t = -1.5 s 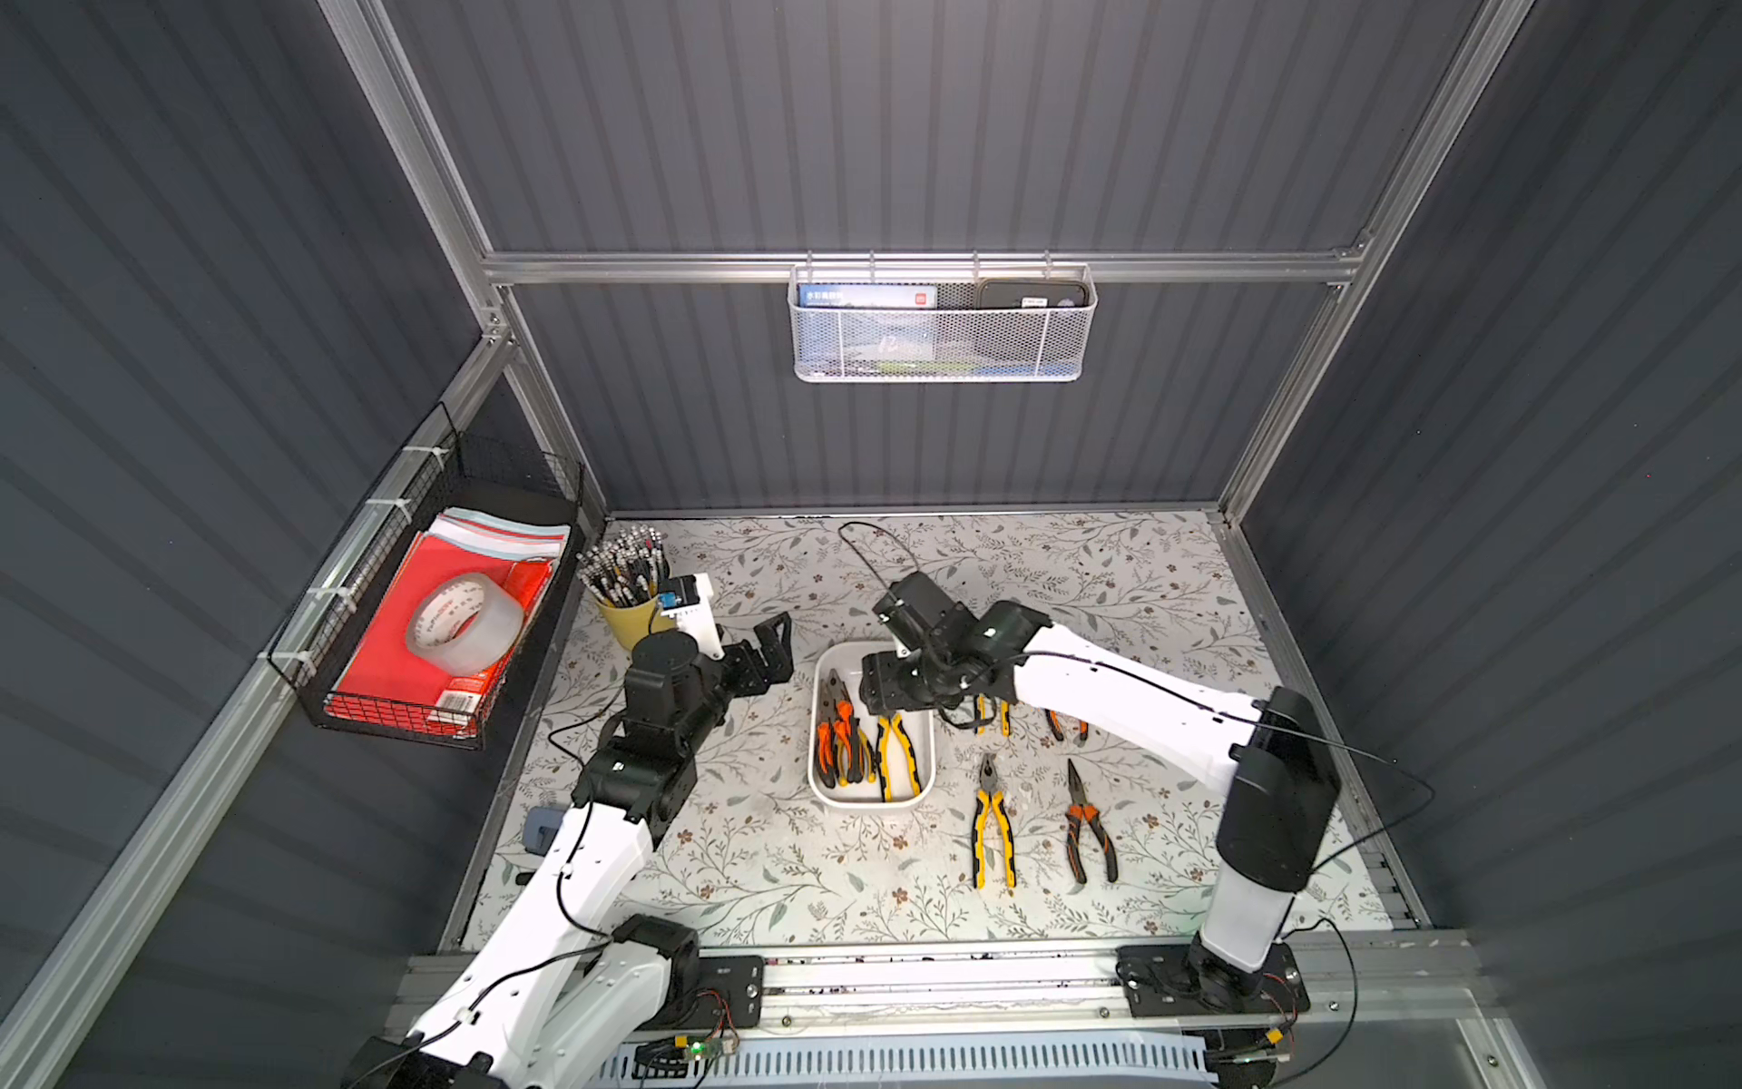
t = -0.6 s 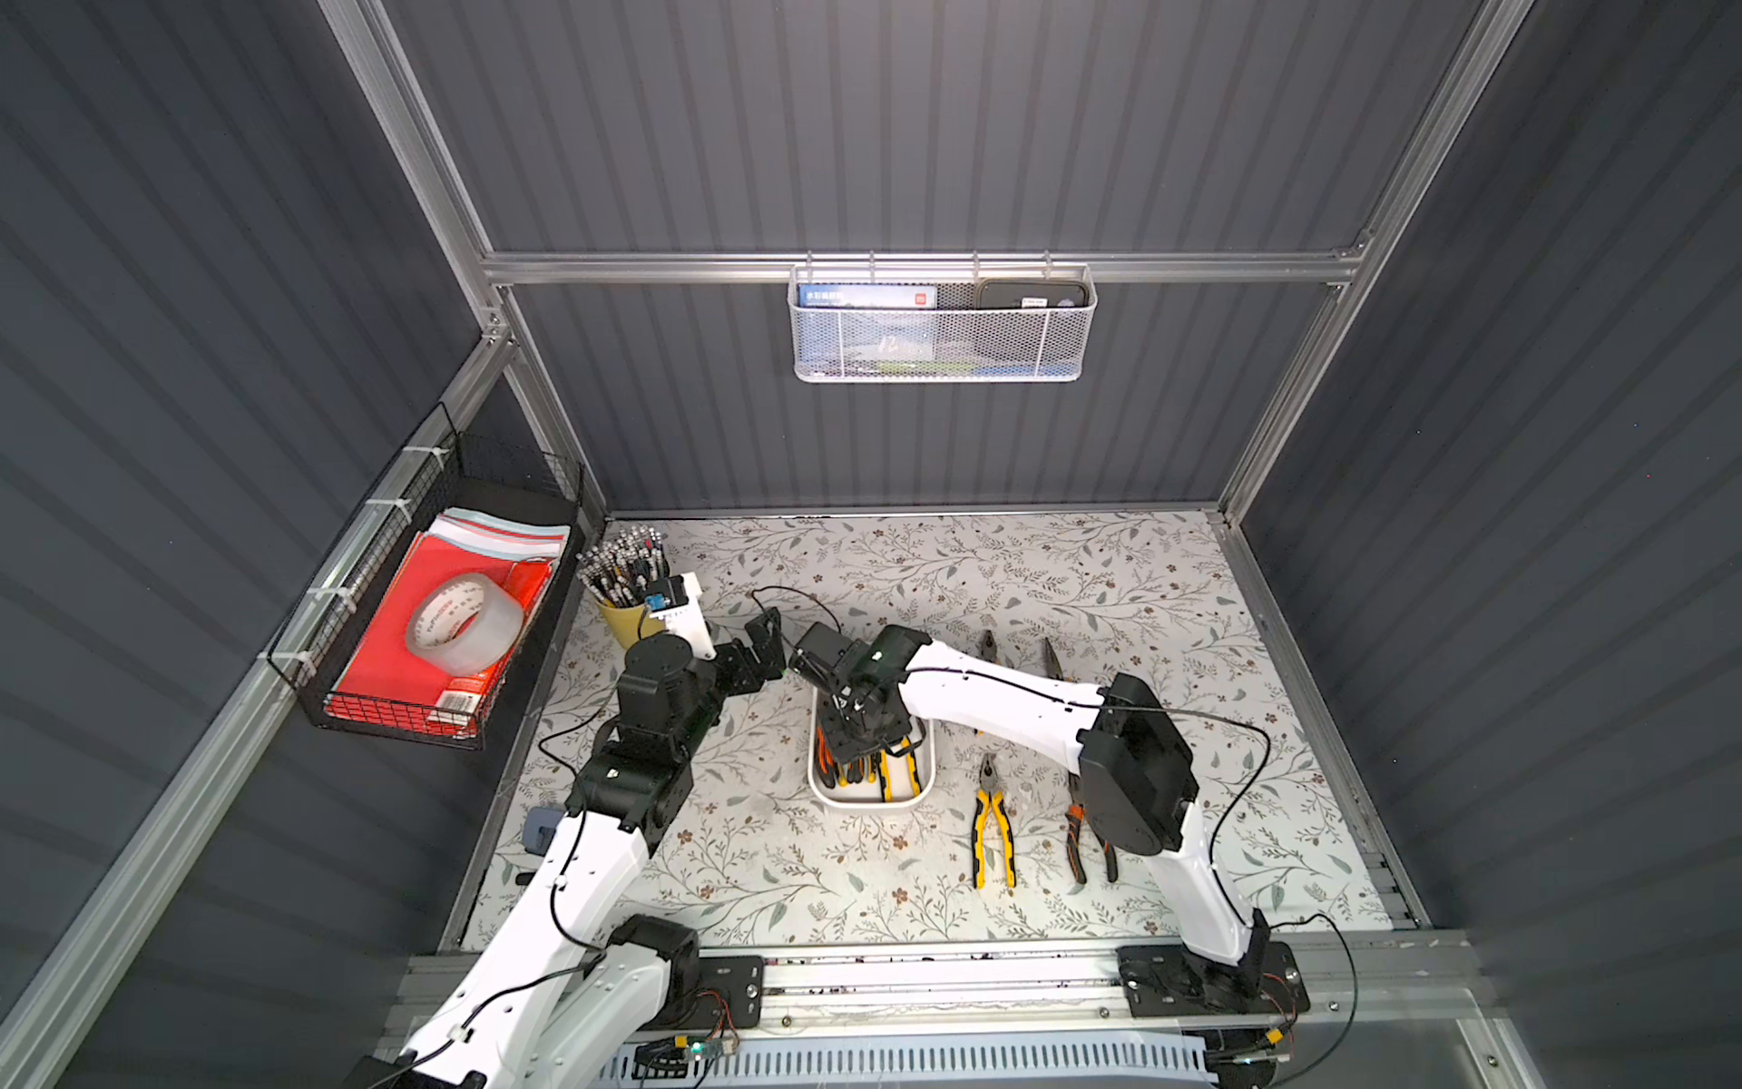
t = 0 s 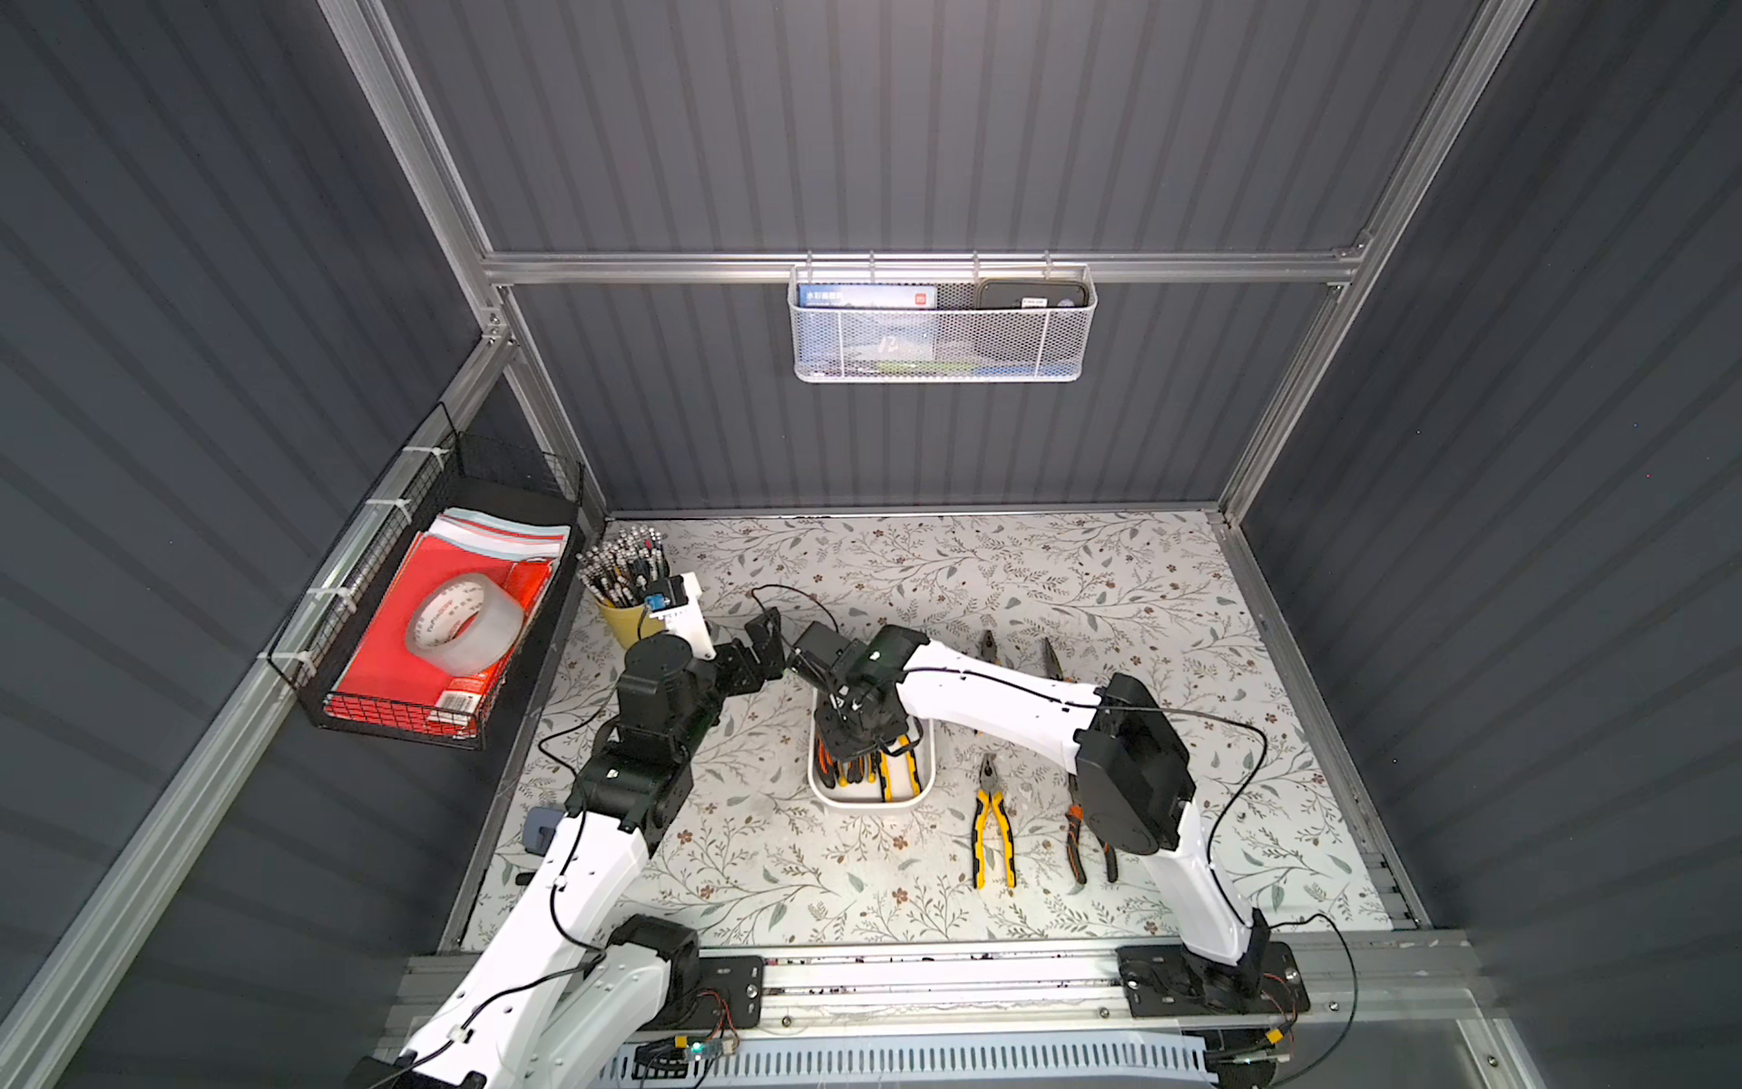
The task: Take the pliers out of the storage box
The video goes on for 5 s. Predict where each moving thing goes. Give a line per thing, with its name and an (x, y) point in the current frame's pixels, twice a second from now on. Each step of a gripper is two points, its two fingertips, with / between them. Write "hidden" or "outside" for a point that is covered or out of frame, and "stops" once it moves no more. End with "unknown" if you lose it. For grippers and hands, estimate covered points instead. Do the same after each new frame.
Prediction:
small orange-black long-nose pliers: (849, 730) (851, 728) (852, 727) (890, 689) (1089, 580) hidden (1124, 686) (1123, 686) (1121, 686) (1121, 686) hidden
robot's right gripper: (838, 752)/(858, 744) (845, 754)/(856, 750) (848, 747)/(857, 743) (896, 705)/(906, 702) (1099, 604)/(1109, 603) (1167, 680)/(1177, 679) (1139, 702)/(1149, 700) (1122, 685)/(1152, 679) (1121, 577)/(1161, 581) (973, 598)/(1003, 605) (881, 675)/(912, 675)

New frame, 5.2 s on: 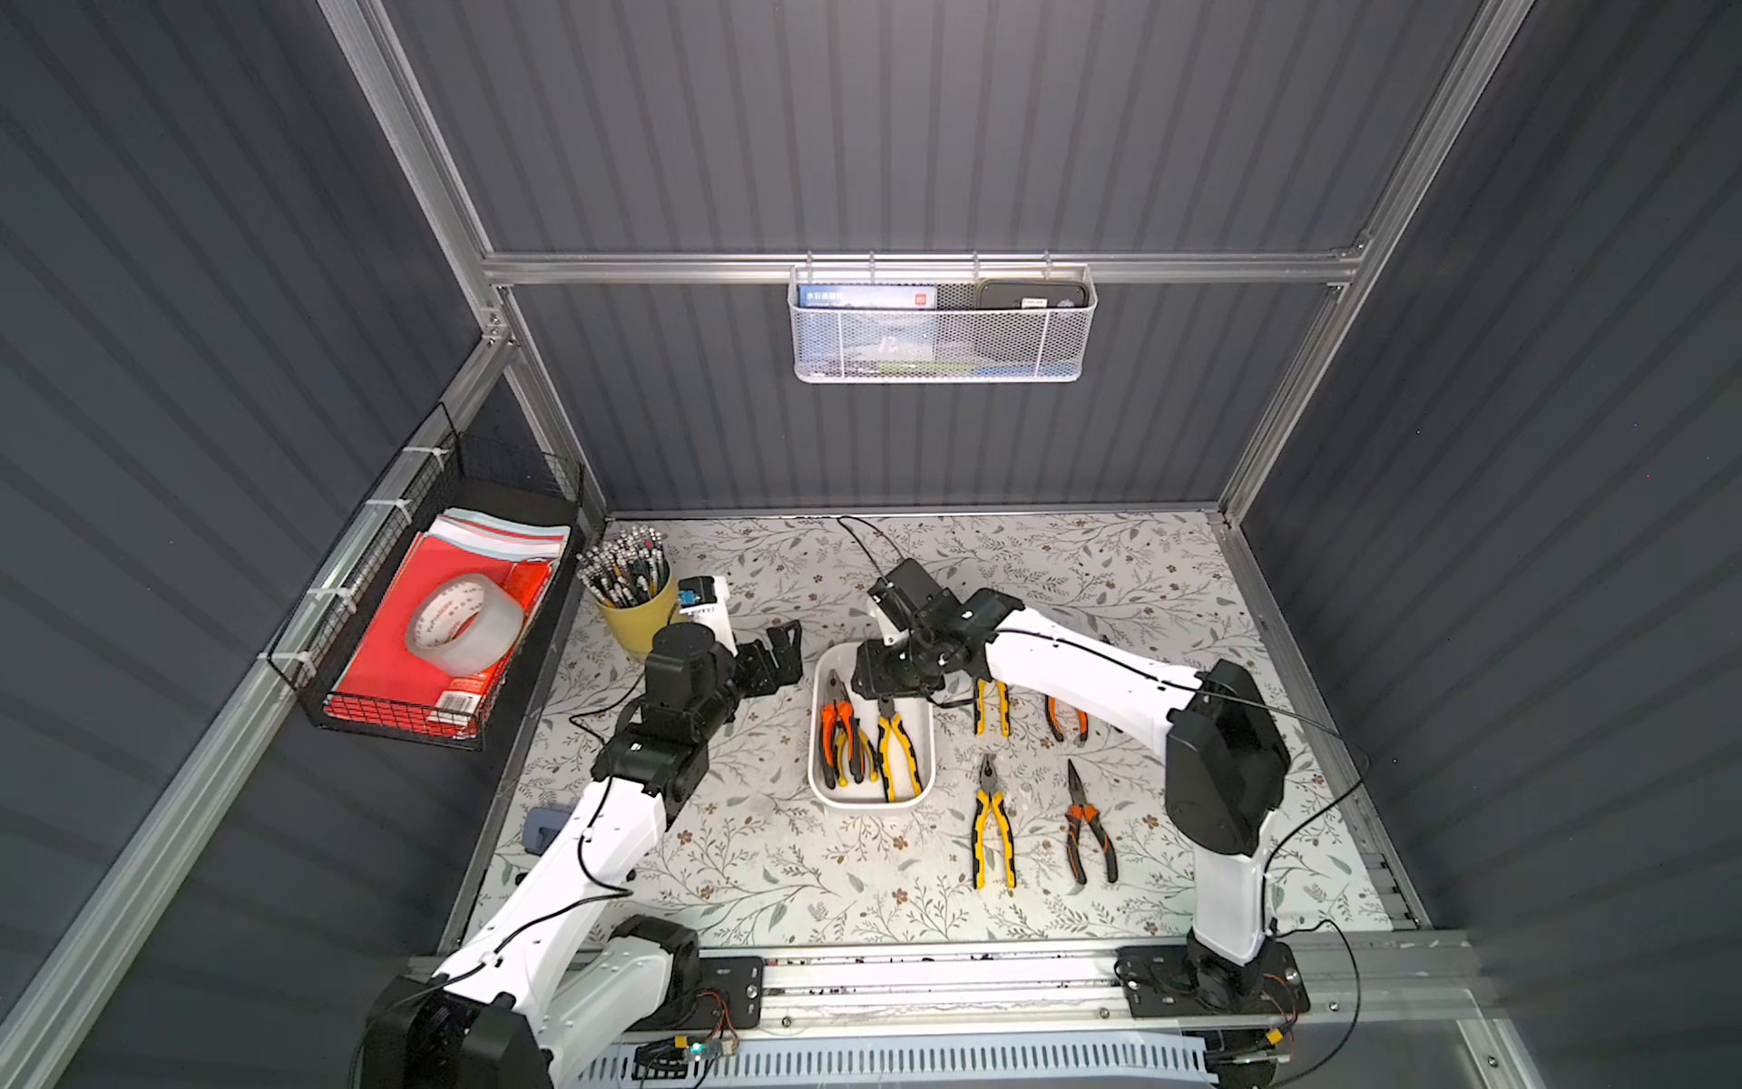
large orange combination pliers: (838, 727) (838, 727) (838, 727) (838, 727) (842, 714) (924, 675) (1089, 623) (1138, 694) (1154, 780) (1156, 799) (1159, 806)
robot's right gripper: (851, 687)/(880, 686) (843, 721)/(869, 719) (839, 741)/(859, 738) (845, 739)/(855, 738) (847, 727)/(857, 726) (904, 667)/(914, 665) (1114, 605)/(1125, 602) (1173, 721)/(1183, 717) (1190, 808)/(1200, 804) (1178, 820)/(1205, 809) (1186, 659)/(1232, 657)

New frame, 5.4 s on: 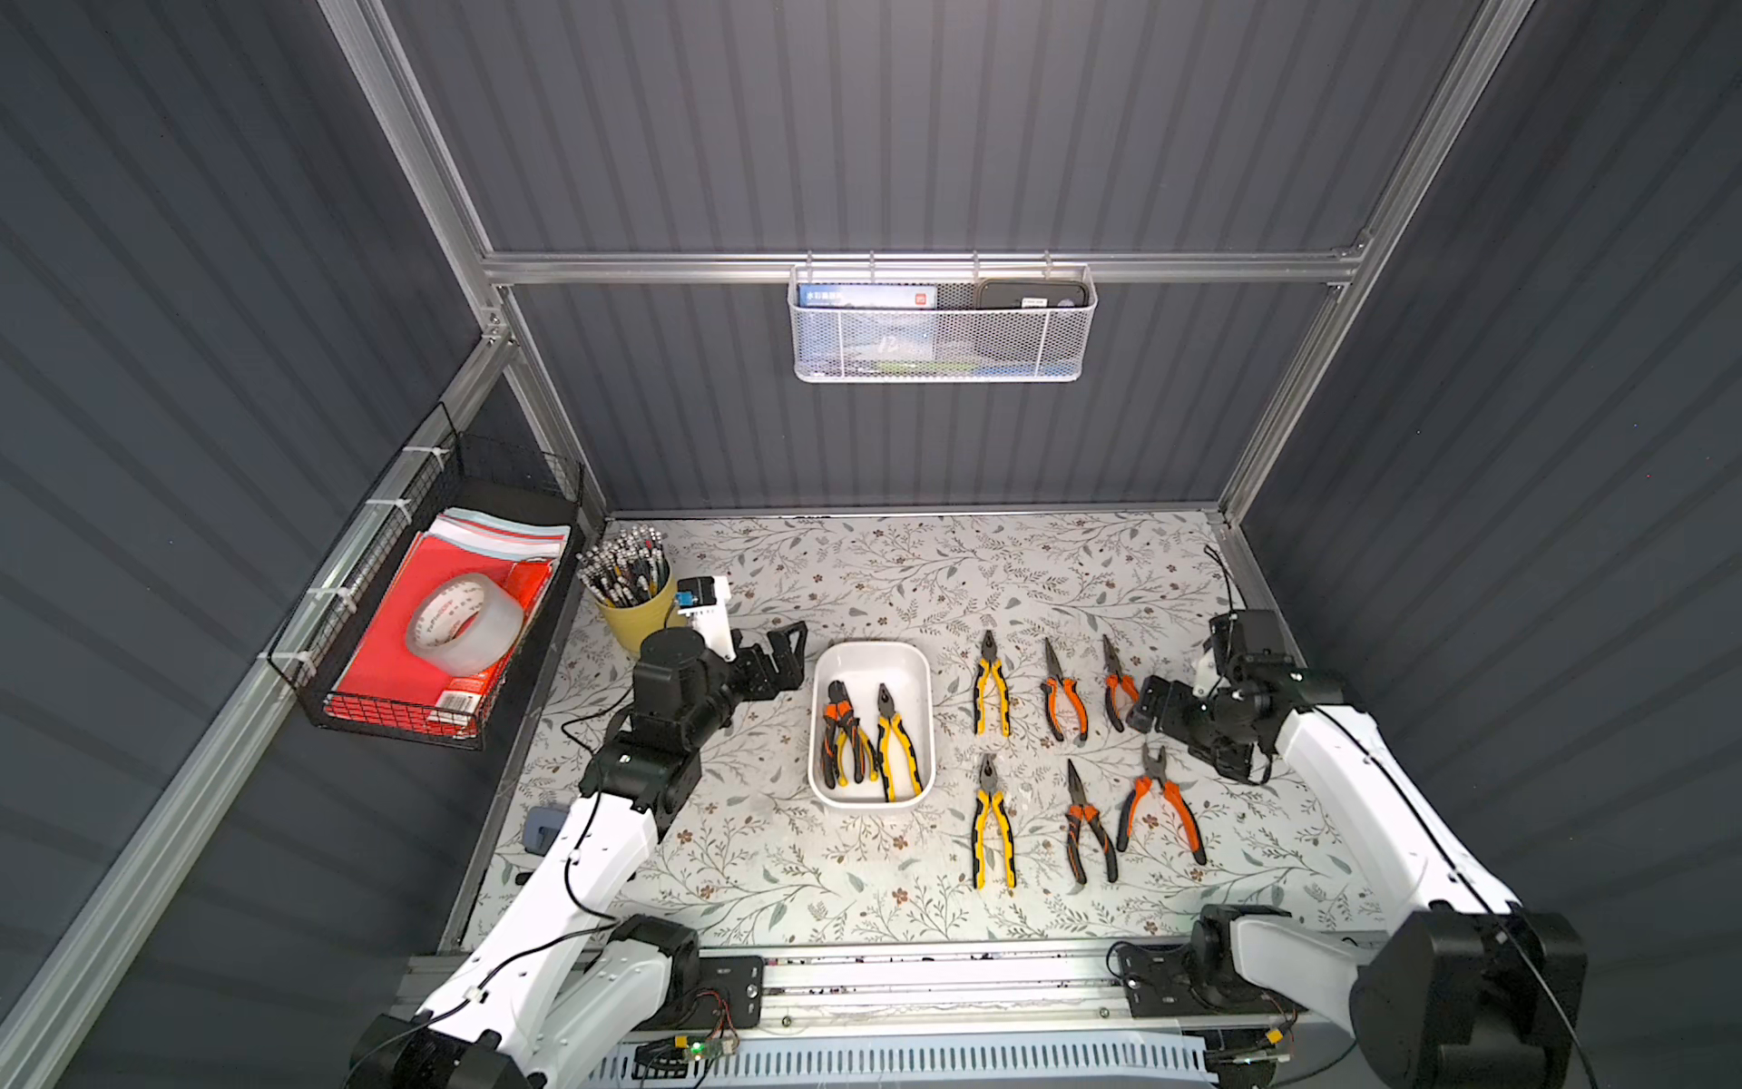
robot's right gripper: (1128, 719)/(1194, 751) (1137, 739)/(1197, 767) (1128, 759)/(1173, 777) (1127, 757)/(1149, 764) (1119, 762)/(1136, 765) (1103, 761)/(1144, 766) (1083, 745)/(1112, 757) (1089, 791)/(1116, 805) (1098, 792)/(1125, 806) (1035, 682)/(1063, 695) (897, 689)/(930, 694)

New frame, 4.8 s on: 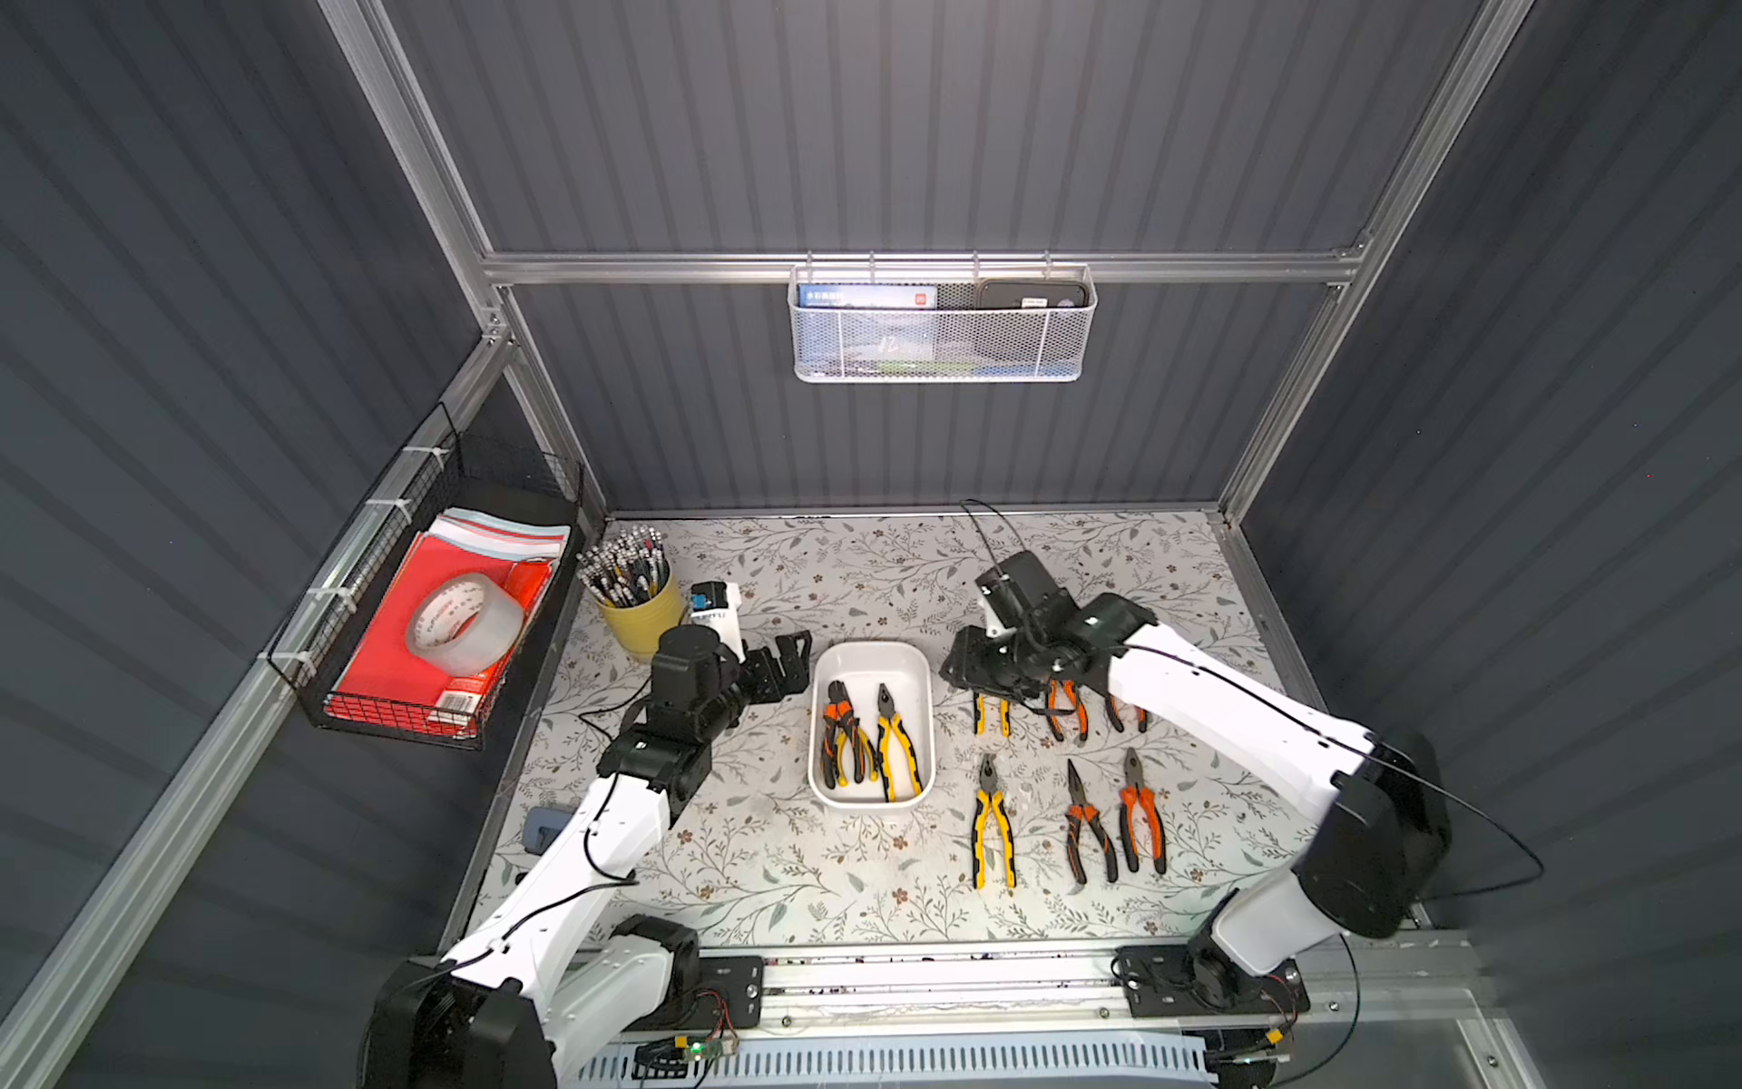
yellow-black pliers: (896, 743) (896, 743) (896, 743) (896, 743) (896, 744) (898, 746) (895, 740) (890, 710) (915, 678) (1076, 630) (1193, 676)
robot's right gripper: (940, 673)/(971, 680) (873, 701)/(903, 704) (874, 735)/(905, 732) (877, 735)/(909, 729) (870, 740)/(909, 734) (876, 739)/(904, 735) (876, 731)/(903, 728) (865, 692)/(891, 690) (899, 655)/(926, 653) (1050, 581)/(1078, 577) (1190, 663)/(1220, 660)

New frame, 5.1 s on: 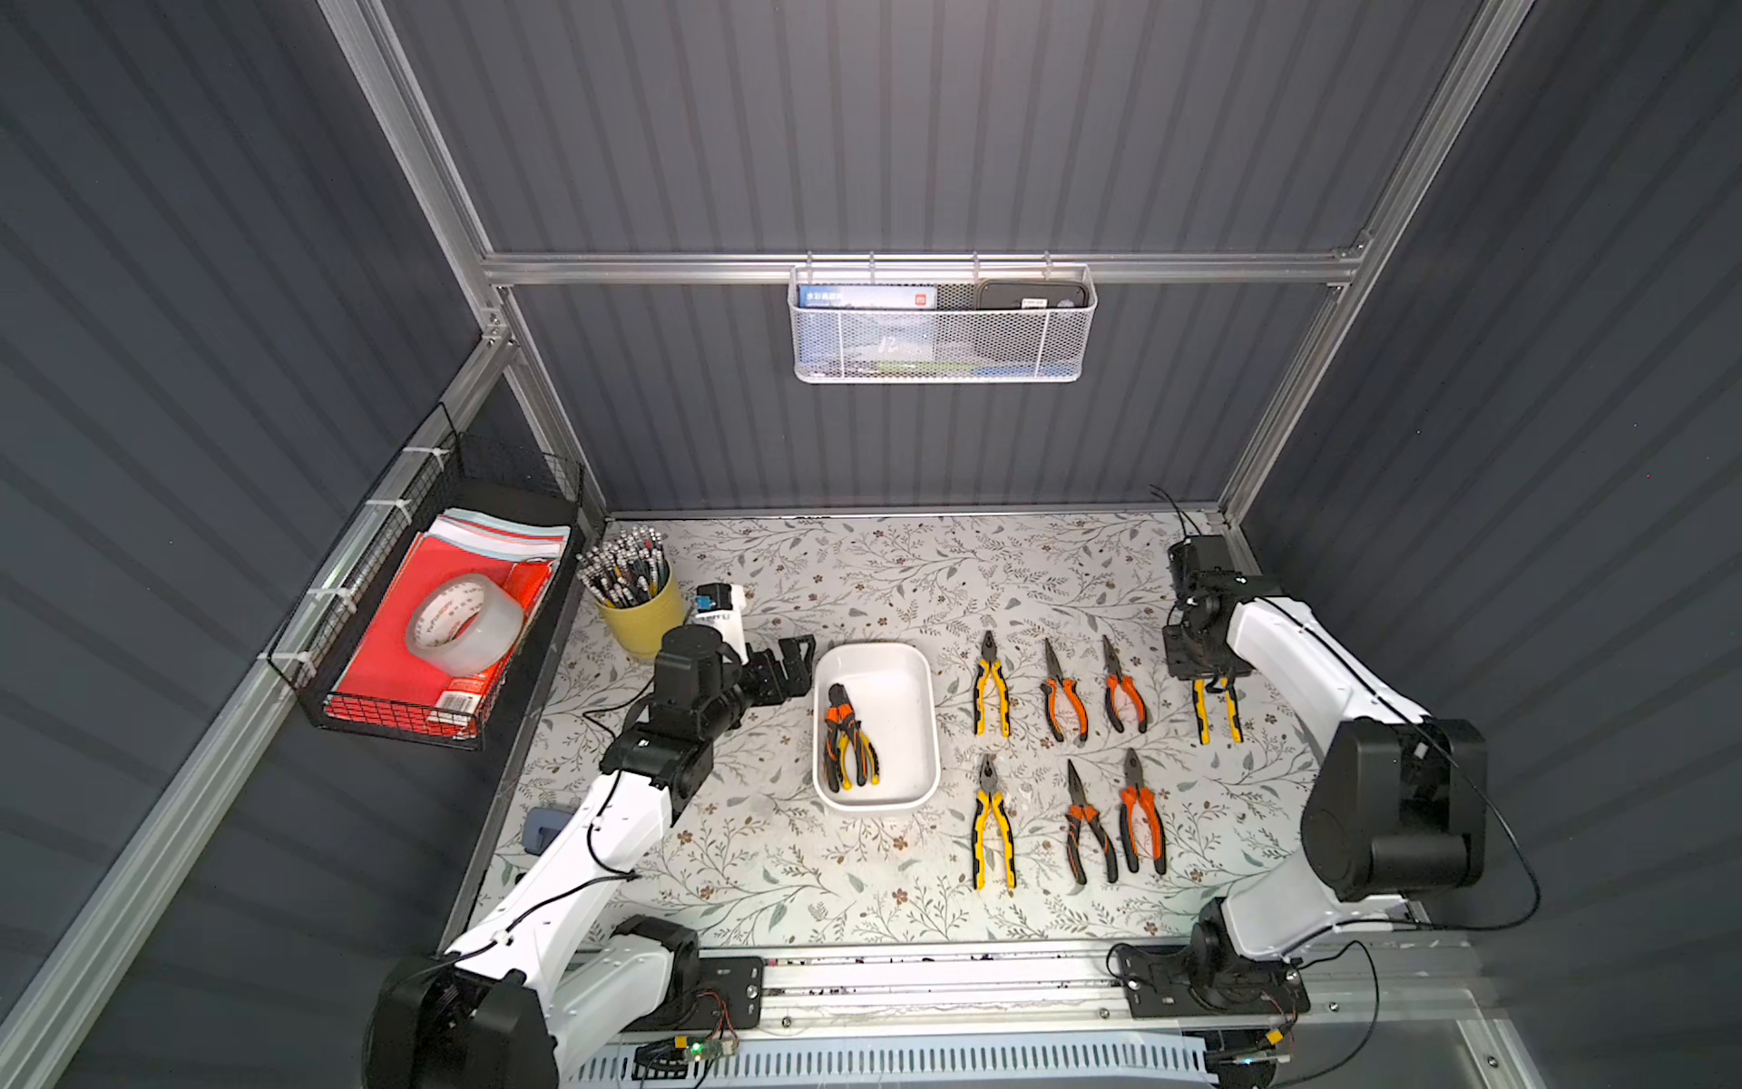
yellow-black pliers: (1214, 689) (1186, 684) (1179, 675) (1176, 672) (1176, 672) (1176, 672) (1176, 672) (1176, 672) hidden hidden hidden
orange-black cutting pliers: (846, 735) (846, 735) (846, 735) (846, 735) (846, 735) (846, 735) (846, 735) (840, 733) (823, 724) (797, 713) (793, 713)
small yellow-black pliers: (855, 746) (855, 746) (855, 746) (855, 746) (855, 746) (855, 746) (855, 746) (850, 744) (833, 733) (808, 721) (804, 721)
white storage box: (876, 727) (876, 727) (876, 727) (876, 727) (876, 727) (876, 727) (876, 727) (870, 725) (853, 714) (827, 702) (820, 700)
robot's left gripper: (752, 647)/(814, 640) (753, 649)/(814, 641) (752, 653)/(813, 645) (753, 657)/(814, 648) (772, 689)/(829, 678) (764, 708)/(816, 699) (795, 715)/(835, 712) (809, 713)/(817, 712) (800, 699)/(804, 699) (767, 692)/(772, 692) (725, 681)/(771, 676)
robot's right gripper: (1192, 666)/(1221, 663) (1165, 666)/(1191, 664) (1157, 663)/(1182, 660) (1163, 610)/(1210, 610) (1126, 607)/(1160, 621) (1104, 663)/(1125, 676) (1102, 679)/(1122, 691) (1104, 689)/(1122, 700) (1097, 698)/(1116, 709) stops

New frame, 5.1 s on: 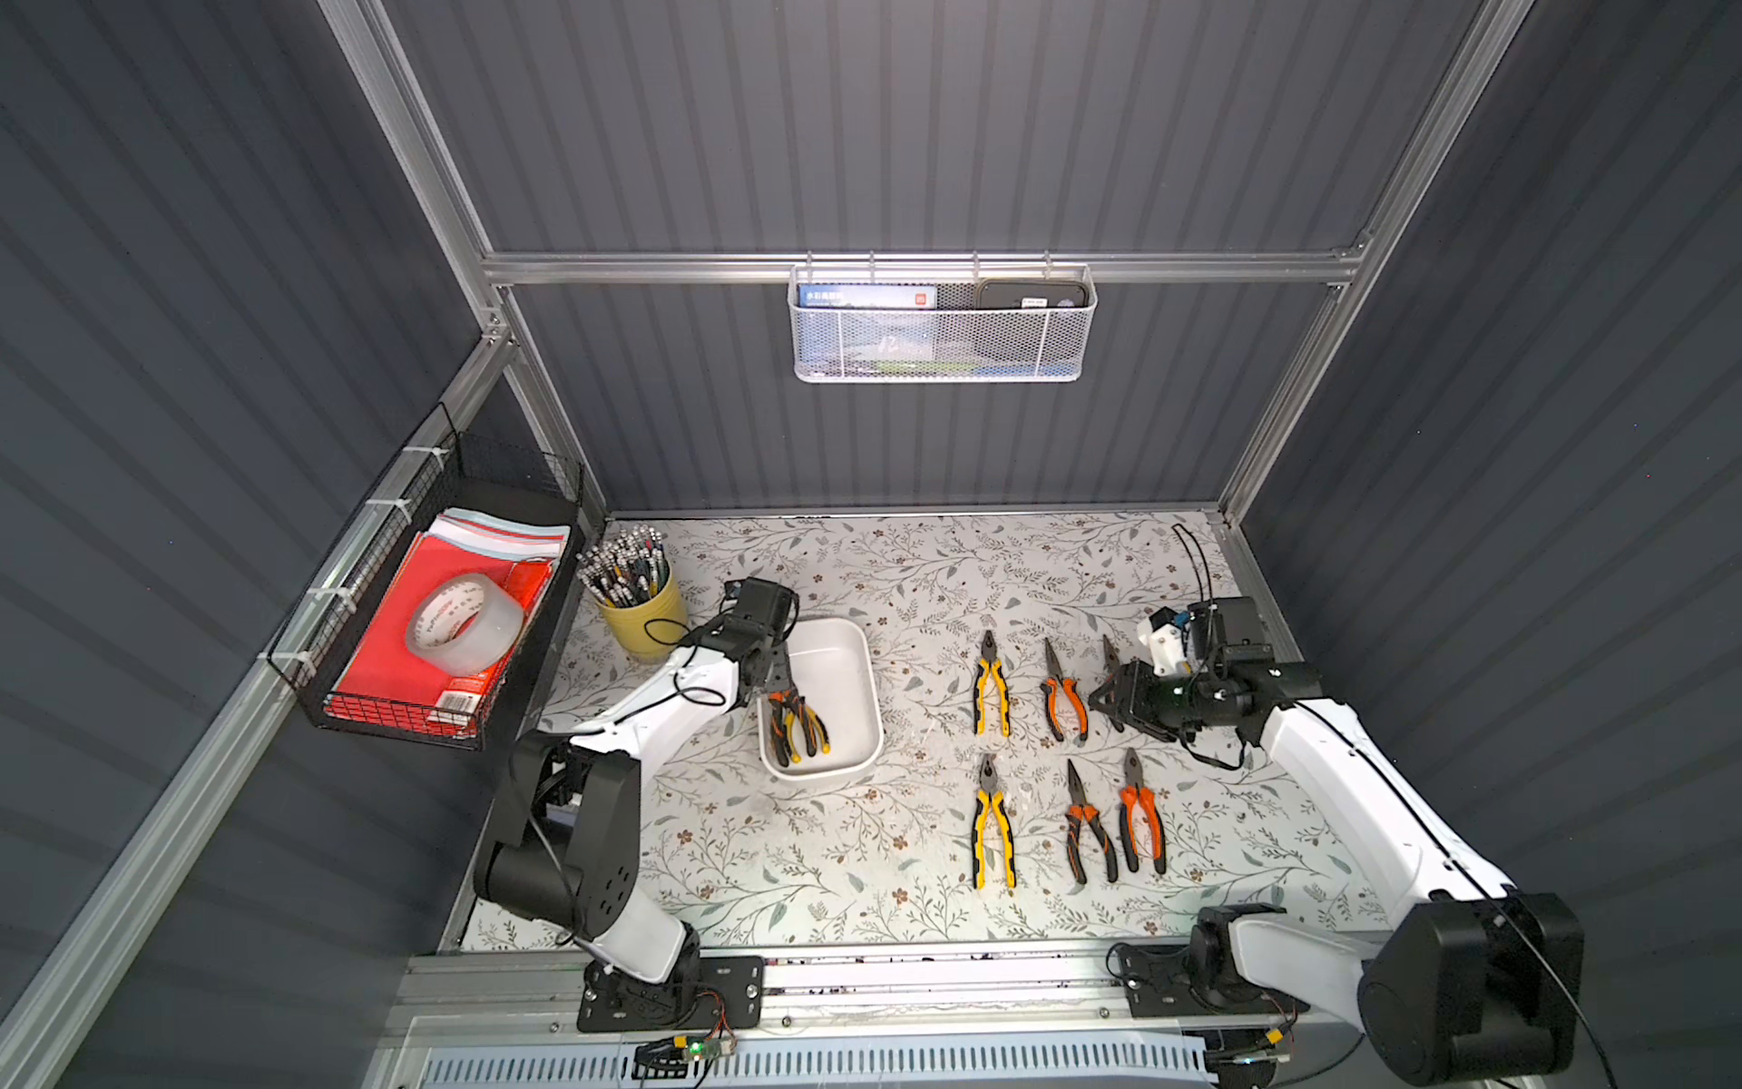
orange-black cutting pliers: (792, 713) (792, 713) (792, 713) (792, 713) (792, 713) (792, 713) (807, 697) (845, 656) (871, 660) (894, 676) (917, 692)
robot's left gripper: (722, 674)/(770, 667) (775, 636)/(811, 625) (800, 687)/(834, 676) (797, 709)/(827, 700) (798, 717)/(820, 710) (800, 719)/(810, 716) (795, 715)/(805, 712) (838, 652)/(848, 649) (973, 697)/(984, 695) (952, 700)/(962, 699) (931, 705)/(940, 704)

